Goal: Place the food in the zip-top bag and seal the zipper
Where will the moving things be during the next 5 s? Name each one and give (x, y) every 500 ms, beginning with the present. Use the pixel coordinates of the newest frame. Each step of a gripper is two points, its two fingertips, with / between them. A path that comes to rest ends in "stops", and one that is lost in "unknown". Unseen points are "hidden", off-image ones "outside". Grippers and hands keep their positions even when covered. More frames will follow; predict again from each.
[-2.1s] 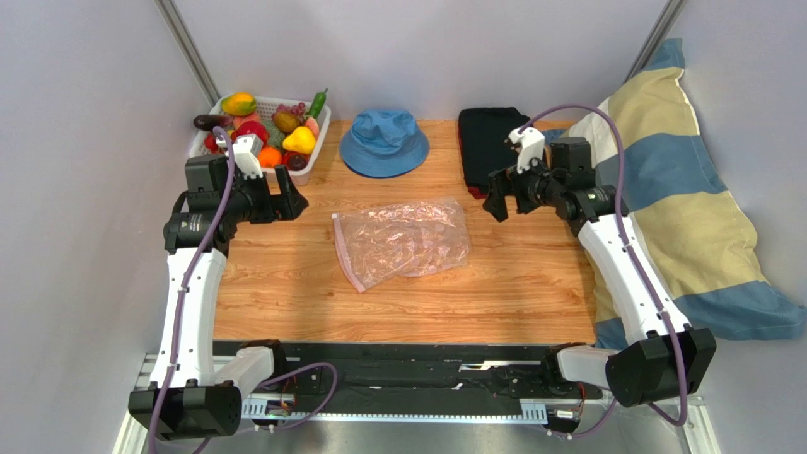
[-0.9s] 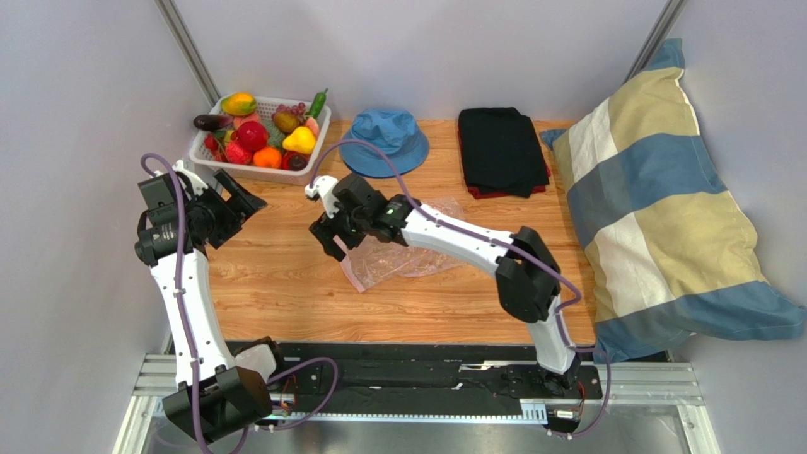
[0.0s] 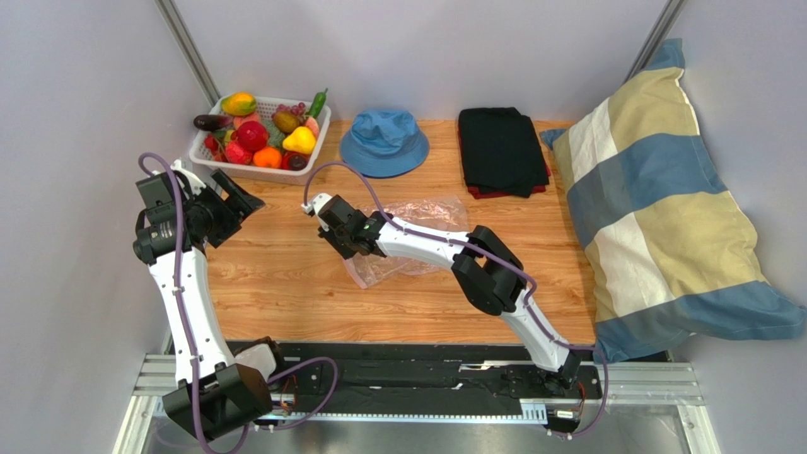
clear zip-top bag: (401, 238) (401, 238) (403, 234) (403, 225) (390, 208) (386, 203) (380, 207) stops
left gripper: (264, 203)/(243, 222) (274, 213)/(253, 236) (277, 214)/(258, 237) (282, 214)/(263, 236) (307, 215)/(288, 232) (339, 196)/(321, 210) (343, 203)/(333, 211) (343, 205)/(339, 209) (347, 198)/(343, 201) (351, 193)/(347, 197) (354, 192)/(350, 196)
right gripper: (340, 252)/(347, 257) (339, 248)/(345, 253) (327, 240)/(342, 255) (345, 244)/(351, 249) (351, 205)/(356, 209) (353, 198)/(357, 202) (352, 194)/(356, 198) (357, 190)/(367, 195) (367, 188)/(387, 195) (366, 193)/(385, 200) (369, 192)/(380, 197)

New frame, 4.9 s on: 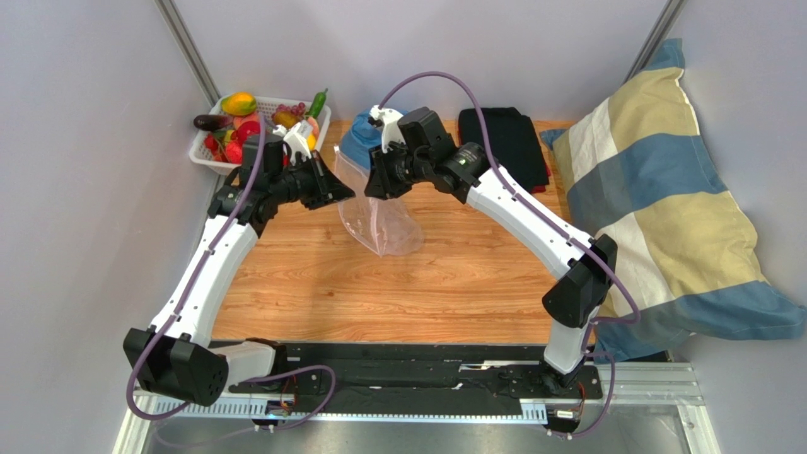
clear zip-top bag: (376, 209) (391, 211) (419, 211) (415, 208) (428, 193) (426, 192) (426, 191) (425, 192) (408, 176) (401, 185) (406, 192)
dark red apple: (252, 136) (252, 136) (252, 136) hidden (252, 136) (252, 136) (252, 136) (252, 136) (289, 102) (351, 141) (360, 158)
left gripper: (356, 193)/(352, 197) (341, 183)/(337, 188) (365, 200)/(348, 204) (344, 178)/(323, 183) (291, 117)/(269, 130) (273, 116)/(254, 126) (270, 126)/(248, 133) (269, 134)/(246, 140) (302, 102)/(279, 118) (364, 140)/(340, 153) (378, 155)/(352, 164)
right gripper: (366, 193)/(377, 198) (398, 187)/(403, 190) (412, 185)/(416, 189) (420, 178)/(423, 182) (416, 163)/(420, 167) (413, 161)/(416, 165) (409, 159)/(413, 163) (407, 160)/(411, 164) (397, 151)/(400, 155) (389, 150)/(393, 154) (384, 148)/(388, 152)

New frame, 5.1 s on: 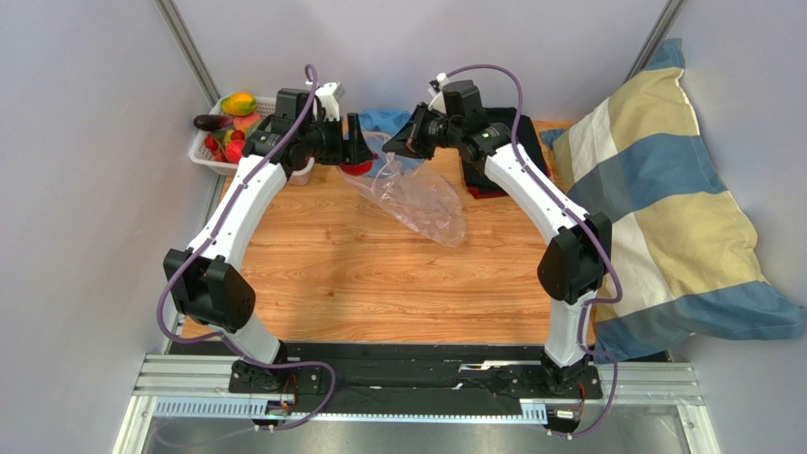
clear zip-top bag: (409, 193) (392, 185) (399, 182) (401, 181) (404, 180) (404, 180) (403, 181) (401, 184) (400, 181) stops
dark red apple: (357, 160) (418, 211) (431, 214) (435, 211) (439, 208) stops
bright red round fruit: (238, 151) hidden (238, 151) (238, 151) (238, 151) (241, 131) (289, 112) (384, 162) (418, 193) stops
left gripper: (376, 156)/(349, 164) (334, 129)/(310, 141) (235, 112)/(215, 131) (238, 133)/(218, 147) (251, 147)/(229, 157) (252, 132)/(231, 143) (299, 120)/(276, 133) (375, 155)/(351, 167) (331, 140)/(307, 152) (241, 117)/(222, 131) (229, 133)/(216, 143)

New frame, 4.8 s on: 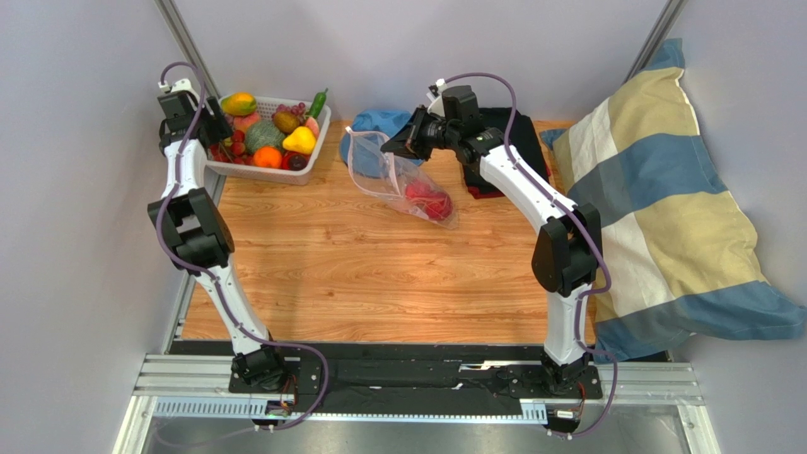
clear zip-top bag: (398, 178) (401, 177) (403, 175) (391, 175) (362, 178) (361, 181) (363, 185) (370, 189) (372, 188) (370, 188) (371, 181)
dark red apple: (438, 206) (439, 206) (442, 203) (430, 205) (391, 217) (391, 217) (393, 217) (405, 215) stops
bright red round fruit: (419, 193) (420, 193) (422, 192) (412, 192) (372, 202) (372, 203) (376, 202) (390, 199) stops
red lychee bunch with leaf: (226, 145) (226, 145) (227, 140) (232, 108) (302, 82) (358, 126) (345, 153) (339, 163) (342, 167) (379, 199) (381, 199)
left gripper: (232, 131)/(216, 143) (223, 137)/(217, 143) (217, 125)/(212, 130) (218, 91)/(214, 96) (284, 59)/(281, 66) (342, 99)/(338, 104) (332, 129)/(328, 134) (336, 143)/(330, 147) (337, 152)/(330, 156) (345, 149)/(327, 155) (322, 163)/(301, 168)
right gripper: (381, 149)/(385, 153) (386, 149)/(390, 153) (386, 150)/(390, 154) (372, 145)/(376, 149) (357, 145)/(361, 149) (367, 151)/(371, 154) (368, 146)/(372, 150) (365, 146)/(369, 150) (358, 137)/(362, 141) stops

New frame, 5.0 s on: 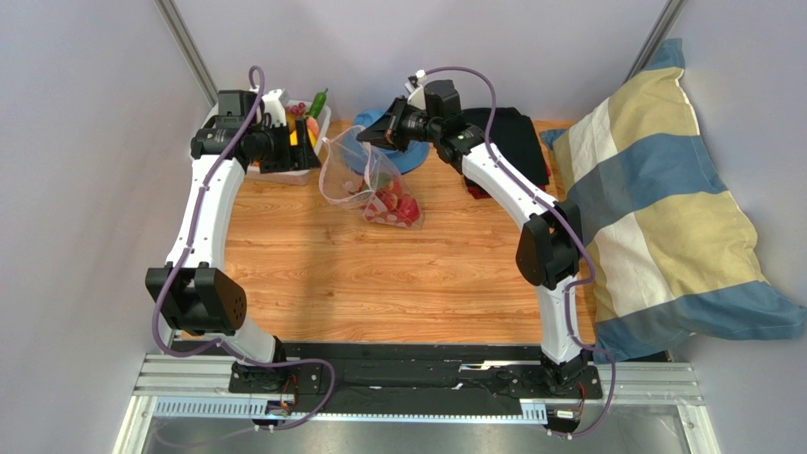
clear zip-top bag: (371, 180) (377, 180) (350, 180) (369, 183) stops
dark red apple: (406, 211) (408, 211) (342, 235) (380, 235) stops
bright red round fruit: (390, 194) (395, 194) (348, 212) (377, 213) stops
red lychee bunch with leaf: (381, 199) (381, 198) (336, 212) (367, 214) stops
orange: hidden hidden (267, 158) (267, 158) (267, 158) (267, 158) (267, 158) (267, 158) (268, 158) (272, 145) (281, 106)
left gripper: (320, 164)/(299, 169) (342, 180)/(336, 184) (345, 134)/(340, 138) (316, 128)/(292, 137) (308, 130)/(285, 137) (311, 136)/(290, 142) (313, 136)/(291, 143) (306, 122)/(283, 130) (296, 137)/(273, 143) (292, 144)/(268, 148) (295, 109)/(271, 119)
right gripper: (357, 136)/(361, 140) (369, 139)/(373, 142) (382, 140)/(386, 144) (385, 147)/(389, 150) (386, 148)/(390, 151) (383, 152)/(387, 156) (386, 151)/(389, 155) (386, 151)/(390, 155) (385, 152)/(389, 156) (383, 154)/(387, 158) (379, 155)/(383, 159)

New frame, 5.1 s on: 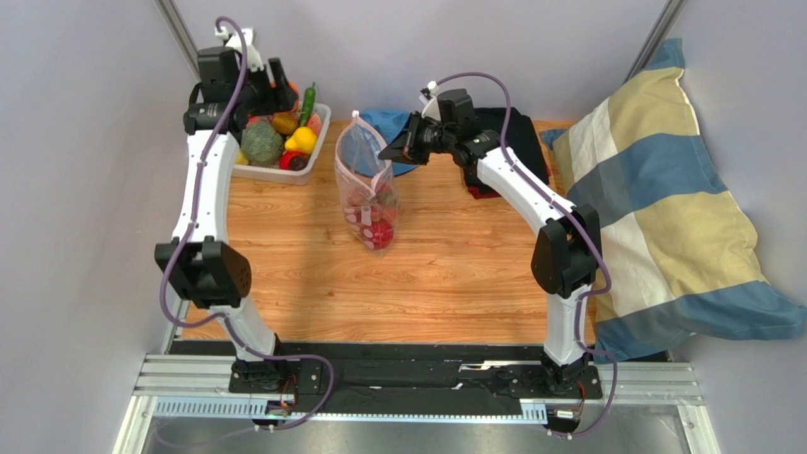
orange: (284, 95) (363, 133) (352, 207) (357, 212) stops
brown kiwi: (285, 122) hidden hidden (285, 122) (285, 122) (285, 122) (289, 106) (333, 99) (373, 167) (385, 207) (385, 207)
left gripper: (296, 100)/(272, 111) (375, 128)/(349, 141) (360, 130)/(335, 141) (282, 108)/(260, 117) (291, 126)/(269, 132) (298, 130)/(277, 135) (299, 113)/(280, 122) (341, 106)/(316, 123) (342, 124)/(319, 139) (318, 125)/(297, 137) (311, 139)/(291, 143)

